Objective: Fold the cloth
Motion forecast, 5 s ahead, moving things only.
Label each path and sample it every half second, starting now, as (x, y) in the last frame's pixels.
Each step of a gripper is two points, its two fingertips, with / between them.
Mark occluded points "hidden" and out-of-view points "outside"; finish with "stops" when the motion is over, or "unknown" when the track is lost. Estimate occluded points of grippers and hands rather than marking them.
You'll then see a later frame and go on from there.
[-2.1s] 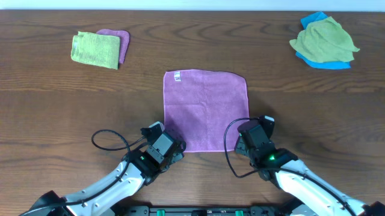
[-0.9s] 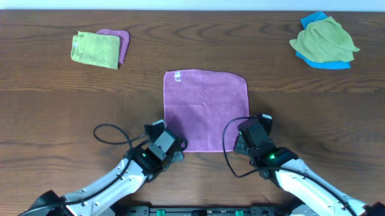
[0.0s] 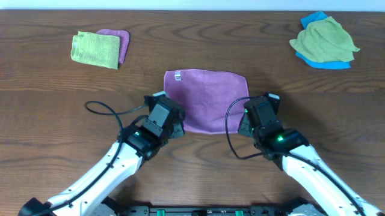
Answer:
purple cloth: (207, 102) (207, 96) (207, 94) (209, 95) (213, 97) stops
robot's left gripper: (175, 120)/(175, 120) (172, 113)/(173, 112) (170, 107)/(170, 107) (160, 104)/(161, 104) (162, 105)/(162, 104) (164, 104)/(165, 103) (176, 96)/(177, 96) (182, 93)/(183, 93) (182, 96)/(182, 95) (175, 92)/(175, 92) (169, 86)/(170, 86)
robot's right gripper: (250, 119)/(250, 119) (251, 110)/(251, 110) (250, 111)/(250, 111) (258, 103)/(258, 103) (254, 104)/(255, 104) (245, 97)/(258, 101) (238, 96)/(238, 96) (221, 95)/(221, 95) (196, 93)/(196, 93) stops

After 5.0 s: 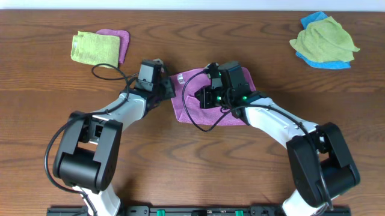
purple cloth: (215, 98) (215, 98) (215, 98) (215, 98) (215, 97) (215, 97) (216, 97) (216, 98) (216, 98) (217, 100) (219, 107)
robot's left gripper: (170, 87)/(171, 86) (168, 86)/(169, 86) (169, 86)/(170, 86) (167, 86)/(167, 85) (167, 86)/(168, 86) (169, 84)/(170, 84) (175, 80)/(175, 80) (177, 87)/(178, 86) stops
robot's right gripper: (195, 95)/(195, 95) (190, 95)/(190, 95) (184, 95)/(191, 94) (184, 100)/(192, 100) (187, 101)/(196, 100) (193, 101)/(193, 101) (193, 101)/(193, 101) (192, 103)/(192, 103) (197, 104)/(197, 104) (201, 124)/(201, 124) (196, 147)/(196, 147)

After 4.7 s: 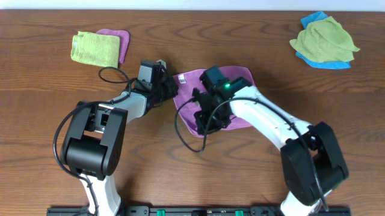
purple cloth: (217, 101) (221, 111) (218, 116) (218, 116) (218, 116) (218, 117) (218, 117) (216, 119) (212, 122) (214, 118) (217, 118)
robot's left gripper: (177, 87)/(177, 87) (178, 87)/(178, 87) (178, 87)/(178, 87) (178, 86)/(178, 86) (178, 86)/(178, 86) (178, 86)/(178, 86) (178, 86)/(178, 86) (178, 86)/(178, 86) (177, 86)/(178, 86) (168, 78)/(168, 78) (166, 95)/(167, 95)
robot's right gripper: (198, 135)/(198, 135) (192, 152)/(192, 152) (191, 146)/(217, 138) (231, 129)/(231, 129) (252, 120)/(252, 120) (254, 130)/(254, 130) (253, 141)/(253, 141) (244, 149)/(244, 149) (233, 156)/(233, 156) (240, 135)/(240, 135) (254, 129)/(255, 129)

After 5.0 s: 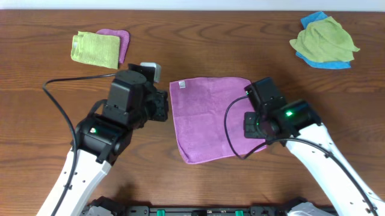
robot's left gripper: (166, 95)/(167, 95) (178, 118)/(178, 118) (164, 150)/(165, 150) (166, 164)/(167, 164) (151, 141)/(179, 143) (113, 117)/(145, 114) (106, 111)/(138, 109) (118, 113)/(148, 114) (147, 133)/(174, 137) (161, 156)/(187, 163) (166, 164)/(189, 169)
robot's right gripper: (254, 129)/(255, 129) (255, 140)/(255, 140) (278, 153)/(278, 153) (275, 155)/(275, 155) (263, 137)/(272, 139) (263, 104)/(295, 110) (283, 103)/(316, 113) (269, 108)/(300, 114) (261, 132)/(288, 138) (255, 148)/(284, 152) (252, 157)/(279, 162)

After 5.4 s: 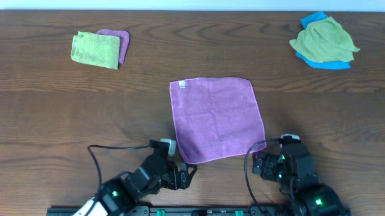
purple cloth: (217, 118) (217, 118) (217, 118) (217, 118) (217, 118) (216, 115) (215, 111) (214, 105) (213, 100) stops
robot's left gripper: (176, 164)/(197, 168) (178, 167)/(196, 168) (186, 161)/(201, 162) (187, 162)/(200, 162) (188, 162)/(195, 162) (184, 150)/(184, 150) (191, 134)/(192, 134) (183, 121)/(184, 121) (173, 112)/(174, 112) (179, 102)/(180, 102) (176, 91)/(176, 91)
robot's right gripper: (253, 155)/(277, 160) (253, 149)/(271, 153) (258, 147)/(273, 151) (256, 145)/(268, 149) (258, 144)/(260, 145) (255, 149)/(255, 149) (256, 132)/(256, 132) (254, 118)/(254, 118) (252, 108)/(252, 108) (251, 102)/(251, 102) (248, 93)/(248, 93)

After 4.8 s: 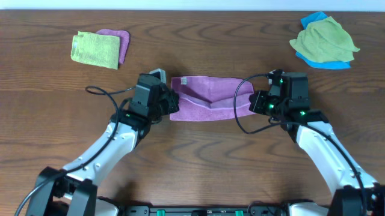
purple cloth: (212, 98) (213, 96) (212, 94) stops
robot's left gripper: (177, 95)/(178, 95) (175, 84)/(175, 84) (176, 77)/(176, 77) (176, 69)/(176, 69) (176, 72)/(177, 72) (175, 84)/(176, 84) (175, 95)/(175, 95) (168, 101)/(183, 96) (168, 100)/(188, 92) (142, 96)/(170, 93) (128, 144)/(155, 148)
robot's right gripper: (249, 98)/(249, 98) (249, 89)/(249, 89) (250, 86)/(250, 86) (251, 84)/(251, 84) (251, 80)/(251, 80) (250, 93)/(250, 93) (251, 99)/(251, 99) (246, 97)/(257, 102) (242, 96)/(262, 104) (258, 98)/(285, 105) (270, 148)/(299, 149)

